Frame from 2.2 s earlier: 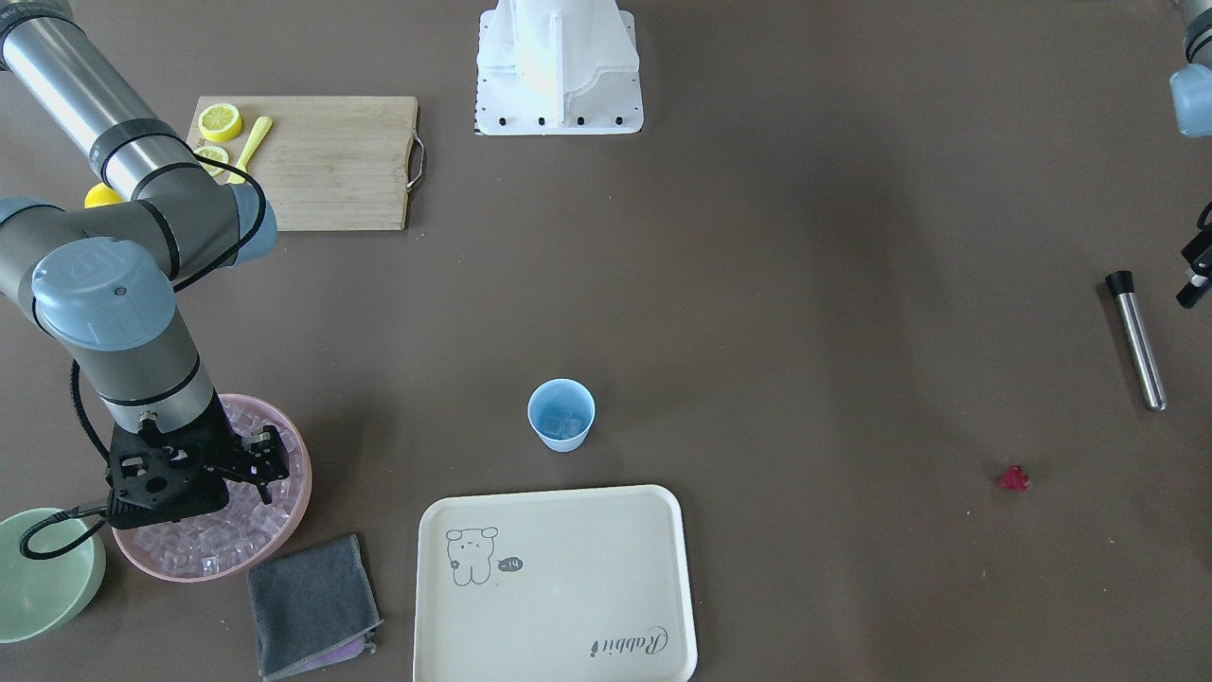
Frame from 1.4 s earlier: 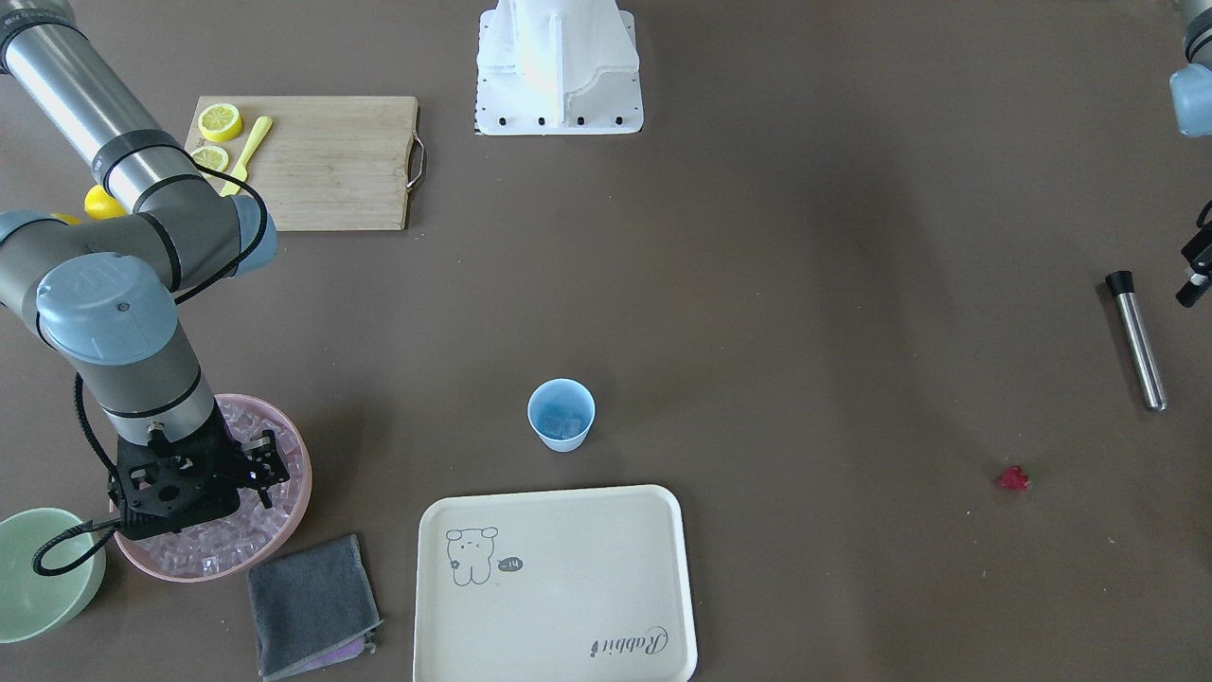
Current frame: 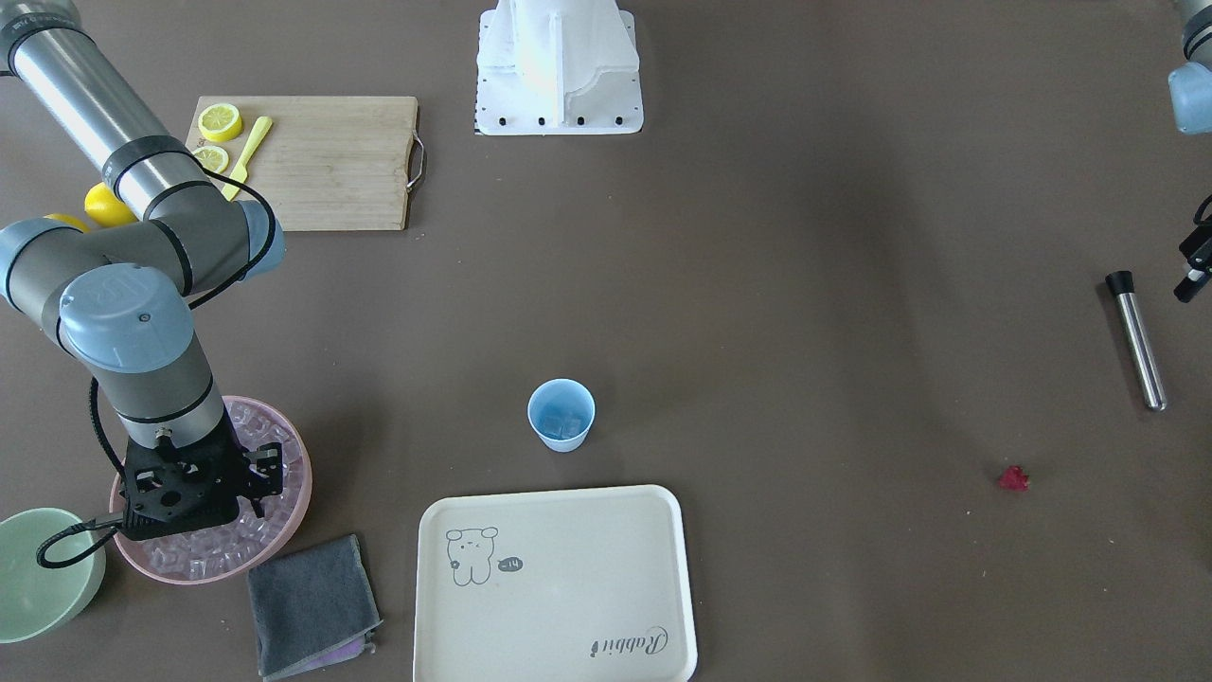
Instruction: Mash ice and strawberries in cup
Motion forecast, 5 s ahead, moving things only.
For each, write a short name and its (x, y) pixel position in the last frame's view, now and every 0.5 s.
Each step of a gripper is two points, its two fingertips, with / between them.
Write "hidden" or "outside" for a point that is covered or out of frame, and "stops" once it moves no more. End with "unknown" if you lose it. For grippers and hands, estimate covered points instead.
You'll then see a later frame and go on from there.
clear ice cube: (237, 527) (237, 527) (237, 527) (237, 527) (237, 527) (237, 527) (237, 527) (237, 527) (230, 529) (212, 536) (194, 543)
robot's right gripper: (268, 508)/(189, 523) (235, 517)/(230, 518) (232, 517)/(232, 517) (225, 522)/(209, 524) (236, 527)/(157, 527) (253, 526)/(164, 527) (257, 525)/(168, 527) (254, 527)/(169, 528) (231, 533)/(197, 533) (222, 533)/(203, 533) (210, 529)/(189, 530)

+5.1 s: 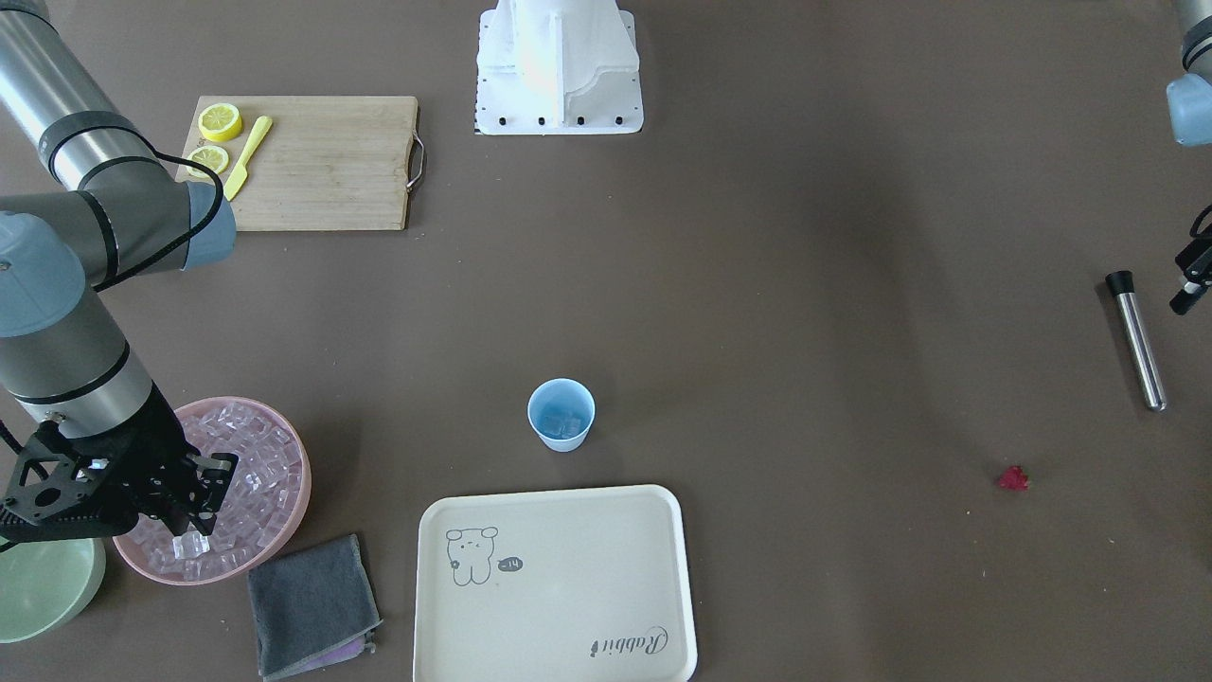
clear ice cube: (191, 544) (317, 513) (443, 481) (537, 454) (540, 439) (543, 423) (547, 412) (553, 416) (560, 420) stops
robot's left gripper: outside/(1179, 312) outside/(1176, 311) outside/(1174, 316) outside/(1174, 322) outside/(1175, 324) outside/(1174, 320) outside/(1174, 316) outside/(1173, 315) outside/(1172, 315) outside/(1171, 313) outside/(1159, 329)
robot's right gripper: (210, 529)/(189, 530) (306, 517)/(284, 521) (472, 465)/(453, 471) (552, 441)/(535, 448) (563, 427)/(547, 434) (558, 411)/(542, 417) (551, 398)/(535, 405) (555, 396)/(539, 403) (564, 392)/(541, 402) (587, 375)/(516, 408) (494, 417)/(412, 450)

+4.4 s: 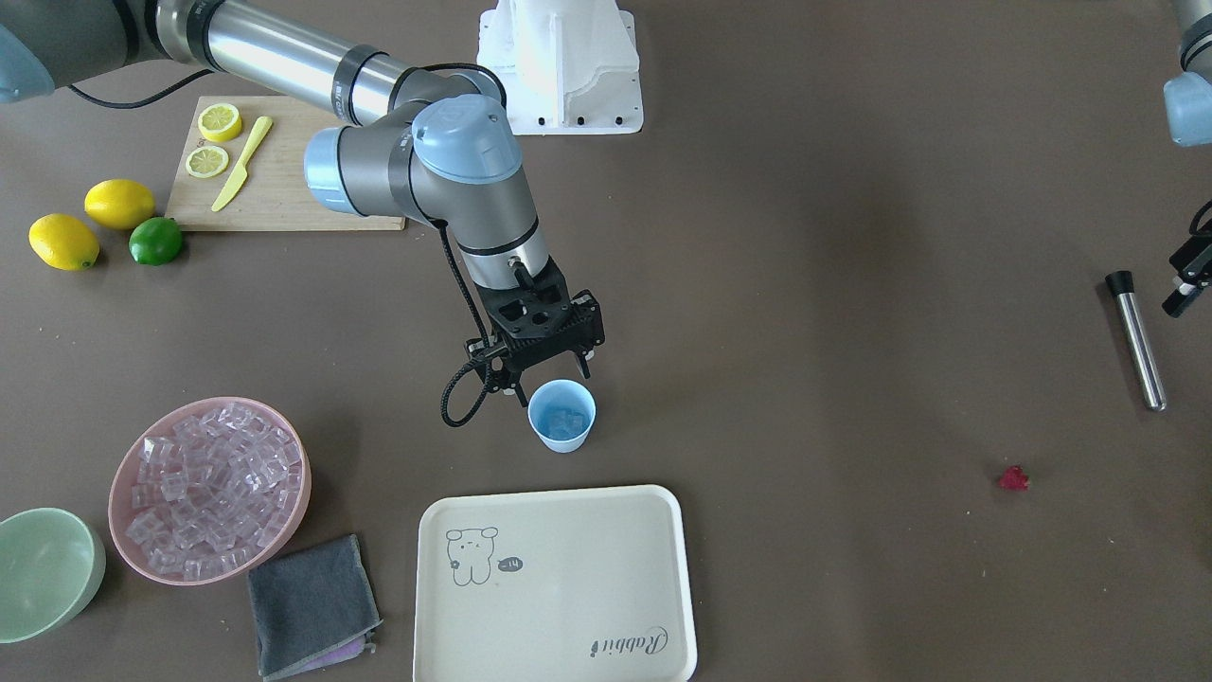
robot's left gripper: outside/(1172, 314) outside/(1163, 320) (1200, 396)/(1115, 369) (1150, 448)/(1071, 425) (1108, 449)/(1035, 428) (1092, 460)/(1020, 441) (1087, 482)/(1015, 466) (1060, 485)/(990, 469) (1046, 480)/(982, 465) (1044, 479)/(988, 467) (1032, 479)/(1003, 473)
robot's right gripper: (586, 376)/(525, 404) (535, 404)/(457, 438) (298, 442)/(205, 474) (41, 401)/outside outside outside outside outside outside outside outside

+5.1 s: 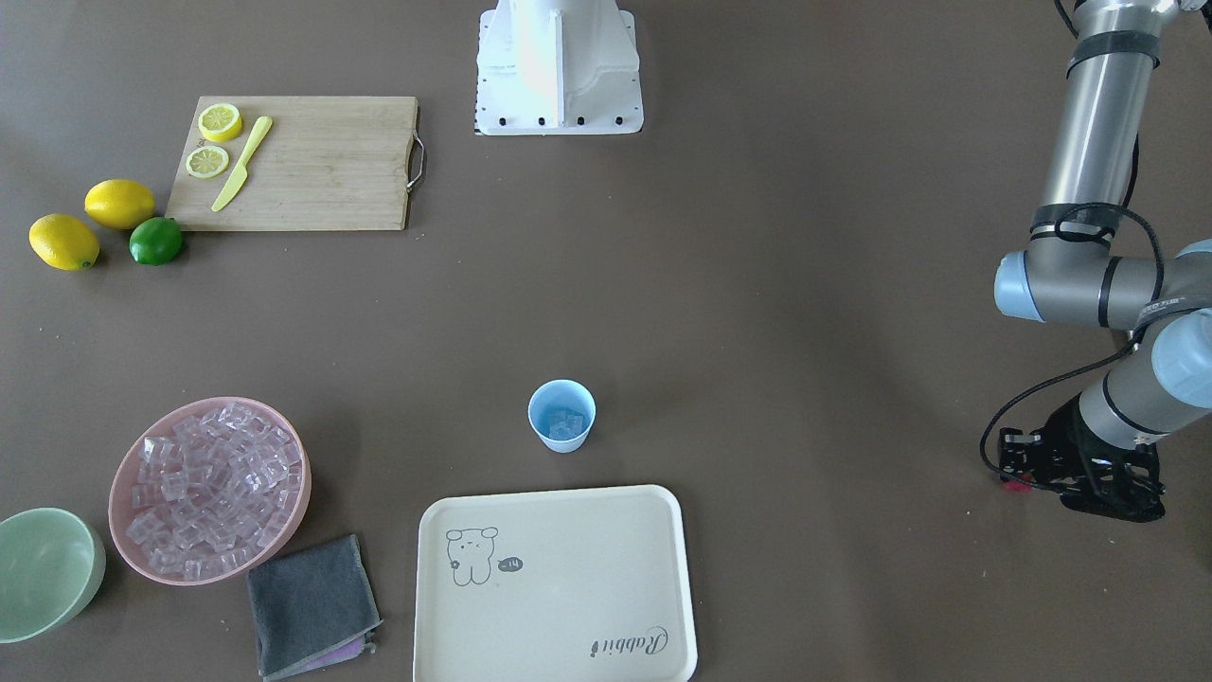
red strawberry: (1015, 481) (986, 488) (958, 495) (853, 470) (730, 438) (634, 413) (588, 403) (559, 404) (553, 417) (554, 423) (555, 428)
robot's left gripper: (1031, 479)/(1004, 474) (1026, 504)/(999, 498) (980, 505)/(950, 494) (841, 467)/(813, 451) (730, 440)/(704, 423) (641, 418)/(616, 402) (594, 407)/(570, 393) (568, 406)/(545, 392) (589, 425)/(542, 397) (699, 473)/(634, 436) (935, 492)/(860, 457)

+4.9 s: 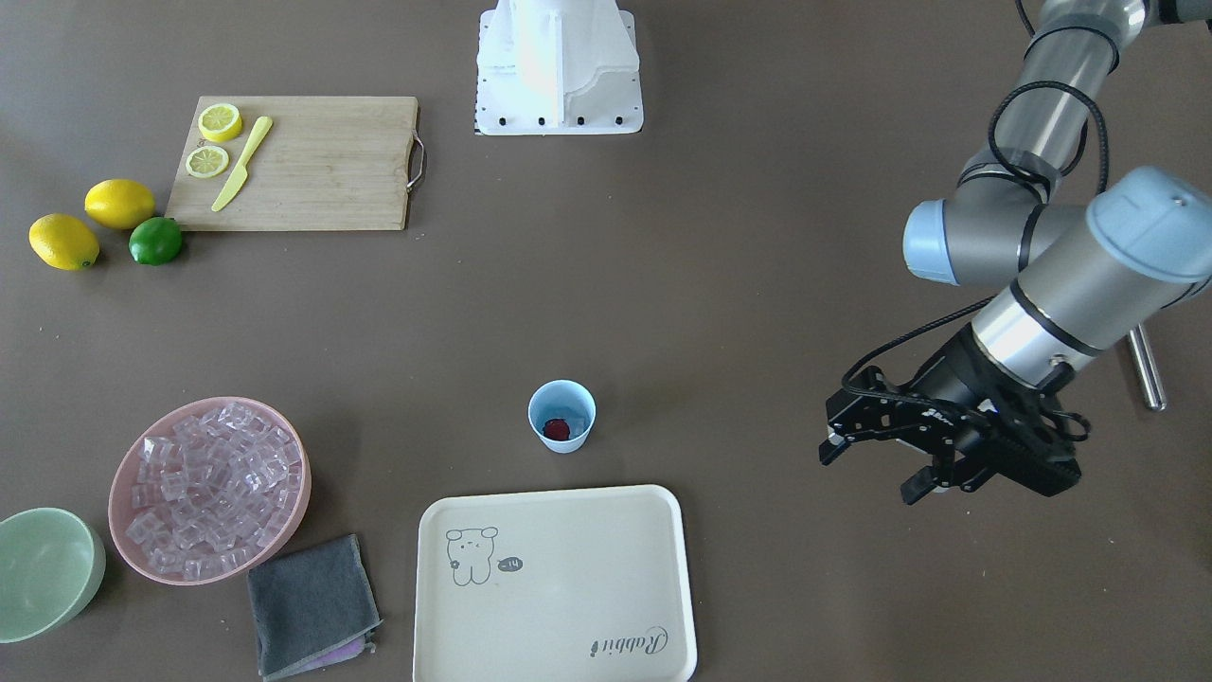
steel muddler with black tip: (1136, 339) (1136, 339) (1136, 339) (1136, 339) (1136, 339) (1136, 339) (1136, 339) (1136, 339) (1136, 339) (1134, 340) (1139, 375)
robot's left gripper: (898, 495)/(823, 458) (1113, 465)/(1042, 439) outside/(1142, 420) outside/(1185, 406) outside/(1160, 390) outside/(1160, 370) (1208, 383)/(1146, 373) (1173, 387)/(1115, 377) (1167, 382)/(1116, 373) (1153, 382)/(1126, 378) (1169, 409)/(1148, 406)

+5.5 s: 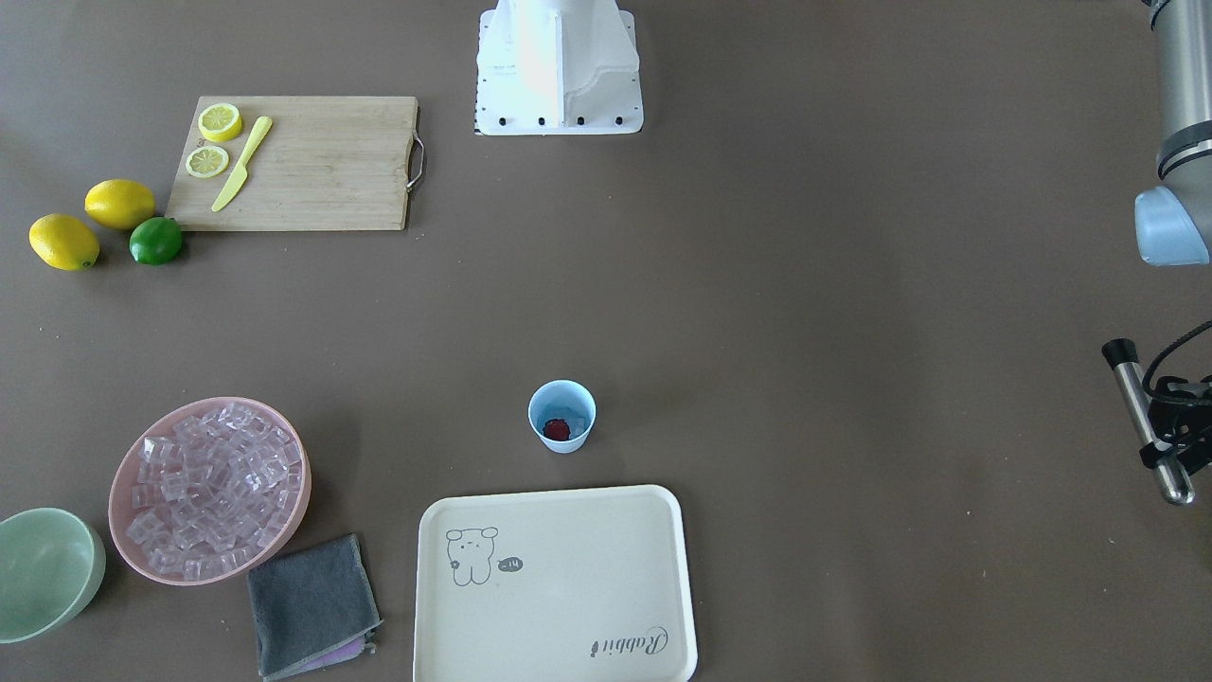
steel muddler with black tip: (1148, 421) (1038, 419) (896, 406) (697, 370) (624, 373) (601, 392) (577, 407) (561, 414) (555, 414) stops
robot's left gripper: (1173, 467)/(1147, 460) (1113, 475)/(1085, 462) (888, 445)/(865, 427) (688, 389)/(666, 369) (620, 397)/(596, 375) (607, 415)/(582, 393) (571, 445)/(545, 424) (558, 446)/(534, 427) (550, 433)/(528, 414) (553, 438)/(531, 420) (561, 451)/(539, 433)

